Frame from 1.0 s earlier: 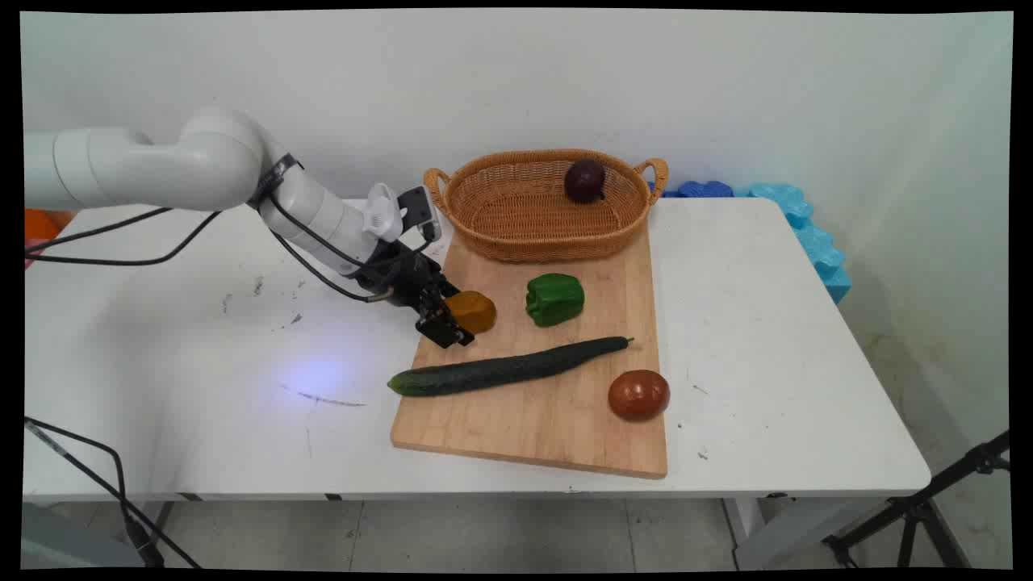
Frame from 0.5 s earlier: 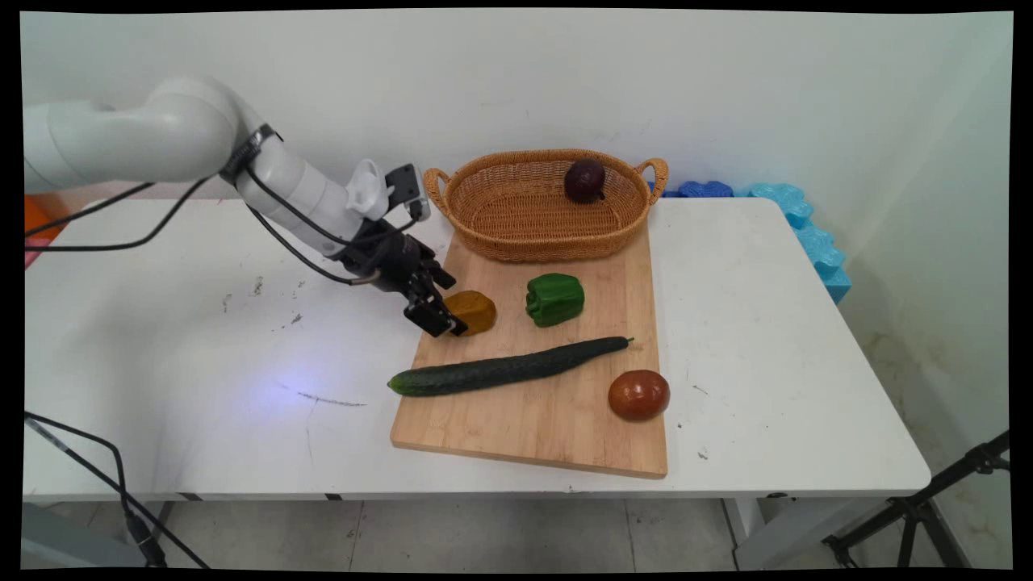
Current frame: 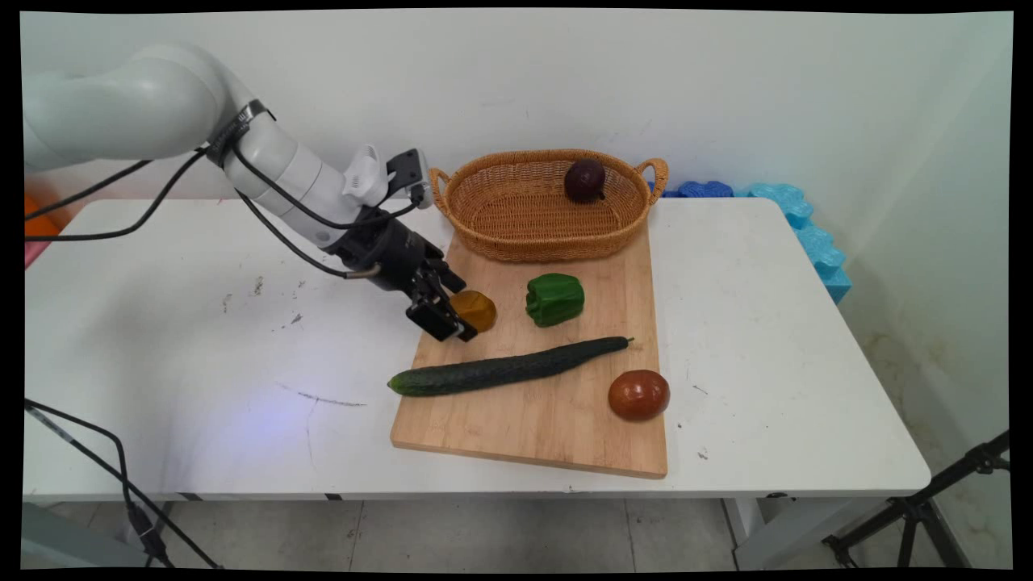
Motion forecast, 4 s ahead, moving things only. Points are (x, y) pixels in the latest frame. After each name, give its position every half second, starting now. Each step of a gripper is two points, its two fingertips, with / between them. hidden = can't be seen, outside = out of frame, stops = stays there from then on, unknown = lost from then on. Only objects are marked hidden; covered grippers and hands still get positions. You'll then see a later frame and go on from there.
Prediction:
long green cucumber: (507, 368) (507, 368) (507, 368) (510, 367) (508, 345) (517, 289) (523, 228) (523, 191) (525, 184)
black robot gripper: (471, 336)/(462, 286) (473, 368)/(470, 317) (490, 388)/(485, 344) (499, 385)/(494, 354) (499, 358)/(494, 334) (504, 303)/(499, 277) (508, 241)/(504, 216) (509, 203)/(505, 179) (512, 195)/(508, 173)

